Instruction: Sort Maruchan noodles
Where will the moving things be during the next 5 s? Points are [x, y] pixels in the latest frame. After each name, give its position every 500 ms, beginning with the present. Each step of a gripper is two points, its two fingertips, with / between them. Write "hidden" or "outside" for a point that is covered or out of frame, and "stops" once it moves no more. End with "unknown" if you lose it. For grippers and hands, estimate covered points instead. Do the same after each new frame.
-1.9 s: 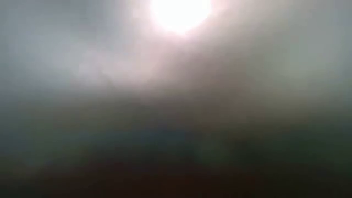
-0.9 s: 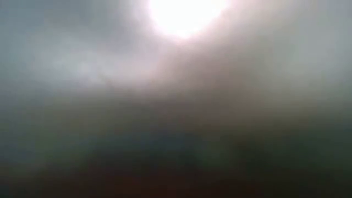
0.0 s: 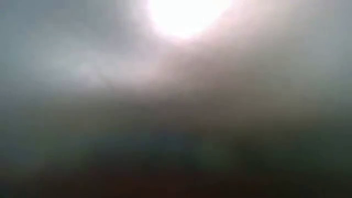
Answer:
robot's left gripper: [160, 39]/[161, 36] [160, 40]/[161, 38] [161, 40]/[162, 37] [162, 55]/[163, 53] [185, 84]/[186, 82] [202, 103]/[203, 101] [207, 108]/[209, 104] [207, 102]/[210, 93] [204, 109]/[208, 100] [204, 113]/[208, 104] [200, 119]/[205, 110]
robot's right gripper: [260, 95]/[270, 93] [262, 104]/[271, 102] [238, 97]/[246, 102] [221, 77]/[226, 85] [236, 87]/[242, 95] [237, 93]/[243, 97] [237, 96]/[244, 99] [239, 102]/[245, 104] [241, 105]/[245, 106] [241, 97]/[245, 98] [244, 85]/[248, 87]

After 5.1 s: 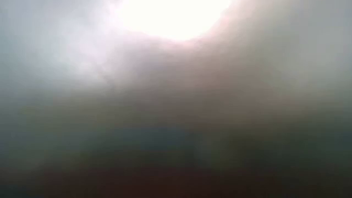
robot's left gripper: [200, 119]/[204, 110] [199, 119]/[204, 111] [199, 119]/[203, 112] [199, 119]/[203, 112] [199, 119]/[203, 112] [199, 119]/[203, 112] [199, 113]/[202, 105] [182, 98]/[184, 91] [159, 114]/[162, 111] [146, 83]/[149, 80] [128, 67]/[131, 62]
robot's right gripper: [242, 78]/[247, 81] [240, 69]/[248, 77] [221, 78]/[231, 88] [222, 79]/[232, 88] [214, 83]/[224, 93] [213, 86]/[222, 96] [214, 87]/[221, 94] [216, 82]/[222, 88] [214, 41]/[216, 50] outside outside

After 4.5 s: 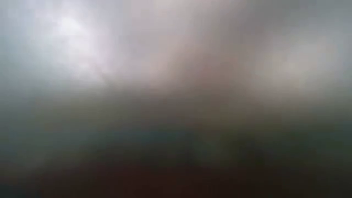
robot's left gripper: [146, 83]/[149, 80] [128, 67]/[131, 62] [123, 47]/[125, 41] [114, 27]/[115, 19] [102, 28]/[102, 20] [101, 45]/[100, 38] [103, 52]/[102, 45] [103, 51]/[102, 44] [104, 53]/[103, 47] stops
robot's right gripper: outside outside outside outside [234, 4]/[230, 18] [245, 13]/[243, 28] [246, 31]/[245, 43] [252, 46]/[251, 56] [261, 44]/[257, 52] [267, 38]/[262, 45] [272, 39]/[266, 45]

